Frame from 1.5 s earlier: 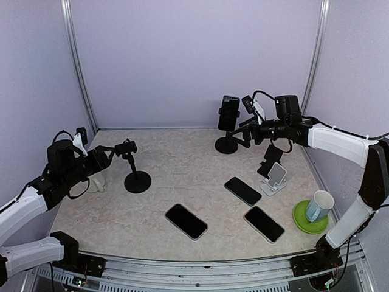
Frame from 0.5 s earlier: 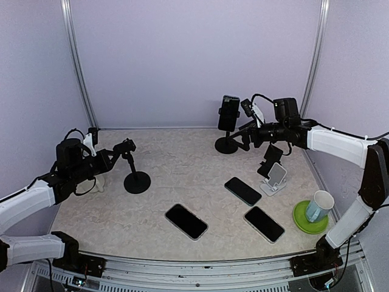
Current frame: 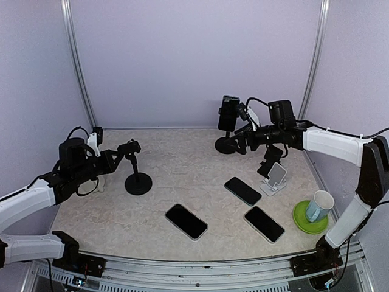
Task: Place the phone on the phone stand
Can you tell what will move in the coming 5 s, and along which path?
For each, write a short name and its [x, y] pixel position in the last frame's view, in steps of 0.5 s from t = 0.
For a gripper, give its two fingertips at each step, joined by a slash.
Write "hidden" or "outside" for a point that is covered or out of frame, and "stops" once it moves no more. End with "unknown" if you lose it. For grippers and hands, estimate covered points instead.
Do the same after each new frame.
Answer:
black round-base phone stand: [135, 169] [145, 172] [156, 174] [160, 176] [158, 177] [157, 179] [155, 180] [154, 182] [153, 183] stops
robot's left gripper: [121, 154]/[122, 154] [140, 156]/[141, 156] [148, 156]/[149, 156] [146, 156]/[147, 156] [143, 157]/[145, 157] [142, 157]/[144, 157] [139, 159]/[140, 159] [136, 161]/[138, 161] [132, 160]/[136, 160] [125, 154]/[132, 154] [125, 155]/[133, 155]
robot's right gripper: [224, 144]/[235, 134] [193, 163]/[201, 148] [169, 156]/[177, 141] [159, 157]/[163, 150] [158, 159]/[162, 153] [156, 159]/[158, 154] [154, 160]/[156, 157] [153, 163]/[154, 160] stops

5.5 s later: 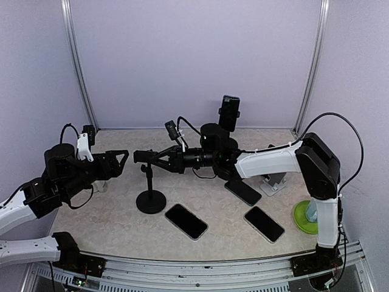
black round-base phone stand: [150, 184] [146, 187] [142, 189] [143, 186] [161, 161] [165, 166] stops
robot's left gripper: [108, 155]/[127, 152] [94, 152]/[114, 146] [89, 153]/[109, 148] [90, 155]/[109, 150] [92, 157]/[112, 153] [94, 158]/[114, 155] [95, 158]/[114, 155] [104, 160]/[123, 159] [105, 156]/[124, 154] [108, 156]/[128, 155] [114, 159]/[134, 160]
robot's right gripper: [151, 163]/[152, 161] [147, 165]/[149, 163] [146, 164]/[148, 163] [142, 163]/[144, 162] [164, 132]/[165, 130] [167, 146]/[167, 144] [179, 146]/[187, 132] [215, 143]/[232, 130] [230, 165]/[247, 153] [237, 182]/[254, 170] [234, 189]/[251, 177]

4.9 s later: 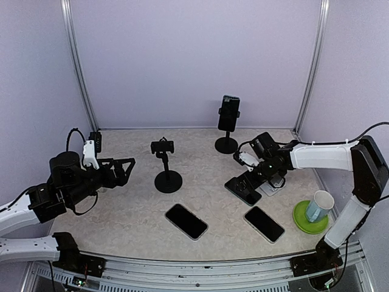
black phone with teal edge: [243, 191] [243, 191] [243, 191] [241, 192] [235, 192] [228, 191] [220, 190] [209, 189] [201, 192] [194, 195] [189, 198]
robot's left gripper: [114, 160]/[134, 160] [116, 161]/[136, 161] [116, 163]/[135, 163] [115, 162]/[134, 162] [115, 162]/[133, 161] [118, 164]/[137, 164] [125, 169]/[143, 168] [133, 176]/[150, 176] [144, 182]/[160, 183] [154, 191]/[169, 192] [165, 196]/[176, 197]
robot's right gripper: [235, 190]/[252, 178] [233, 192]/[249, 179] [236, 196]/[252, 183] [237, 200]/[249, 189] [233, 201]/[243, 190] [229, 202]/[238, 190] [220, 200]/[228, 186] [209, 203]/[217, 187] [203, 206]/[210, 188] [197, 209]/[204, 189] [192, 212]/[198, 191]

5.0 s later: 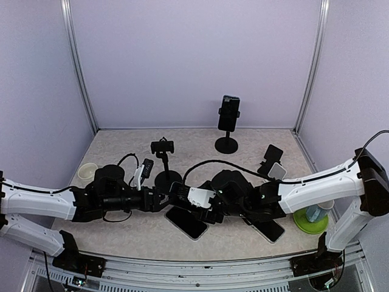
black phone with teal edge: [190, 198] [187, 201] [185, 203] [185, 203] [184, 196] [182, 190] [180, 184] [178, 174] [185, 169] [194, 166] [200, 163]
robot's left gripper: [165, 196]/[176, 196] [172, 198]/[179, 199] [177, 200]/[179, 200] [181, 200]/[181, 200] [178, 194]/[179, 194] [171, 192]/[172, 192] [168, 183]/[168, 183] [164, 174]/[165, 175] [171, 170]/[172, 171] [183, 169]/[184, 170] [188, 168]/[188, 169]
robot's right gripper: [192, 212]/[198, 191] [189, 216]/[193, 195] [189, 216]/[194, 195] [191, 215]/[196, 194] [186, 217]/[194, 187] [190, 197]/[202, 165] [207, 183]/[213, 159] [208, 179]/[205, 165] [210, 173]/[201, 164] [210, 167]/[202, 159] [212, 161]/[205, 154]

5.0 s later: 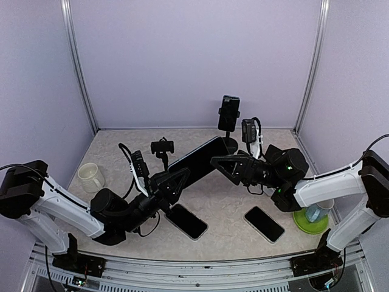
black phone with teal edge: [199, 163] [208, 162] [208, 164] [208, 166] [207, 166] [207, 164] [208, 155] [205, 148] [204, 154] [207, 160] [209, 159]
robot's left gripper: [187, 168]/[188, 169] [197, 168]/[197, 169] [195, 169]/[196, 170] [196, 171]/[197, 172] [196, 170]/[198, 173] [182, 167]/[192, 180] [164, 166]/[177, 178] [139, 160]/[156, 164] [134, 153]/[152, 156] [144, 153]/[158, 156] [144, 150]/[154, 153]
robot's right gripper: [212, 161]/[205, 154] [212, 169]/[204, 161] [215, 169]/[208, 159] [216, 157]/[211, 152] [213, 155]/[212, 154] [211, 152]/[211, 151] [211, 147]/[211, 146] [203, 137]/[204, 135] [200, 144]/[200, 143] [202, 152]/[203, 150] [205, 151]/[206, 149]

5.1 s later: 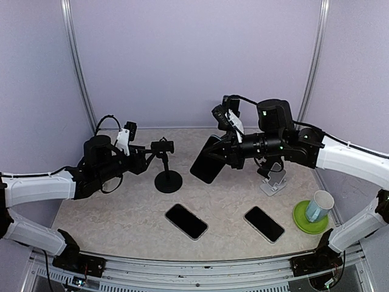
black round-base phone stand: [167, 167] [167, 167] [167, 167] [167, 167] [167, 167] [167, 167] [169, 168] [173, 170] [188, 179] [198, 187] [202, 196]
black phone with teal edge: [209, 159] [210, 160] [211, 161] [212, 162] [211, 163] [211, 163] [210, 163] [210, 163] [212, 162] [211, 165] [206, 172]
robot's left gripper: [145, 148]/[155, 152] [146, 144]/[156, 148] [145, 142]/[150, 150] [152, 147]/[153, 156] [155, 144]/[155, 153] [155, 146]/[155, 151] [155, 147]/[155, 150] [164, 148]/[164, 151] [182, 150]/[181, 153] [196, 161]/[195, 164] [203, 169]/[201, 172]
robot's right gripper: [205, 151]/[206, 150] [207, 152]/[208, 150] [208, 153]/[208, 151] [209, 154]/[209, 153] [208, 155]/[209, 153] [208, 155]/[208, 153] [208, 155]/[208, 153] [206, 156]/[206, 154] [208, 153]/[208, 151] [206, 159]/[205, 157] [199, 169]/[198, 167]

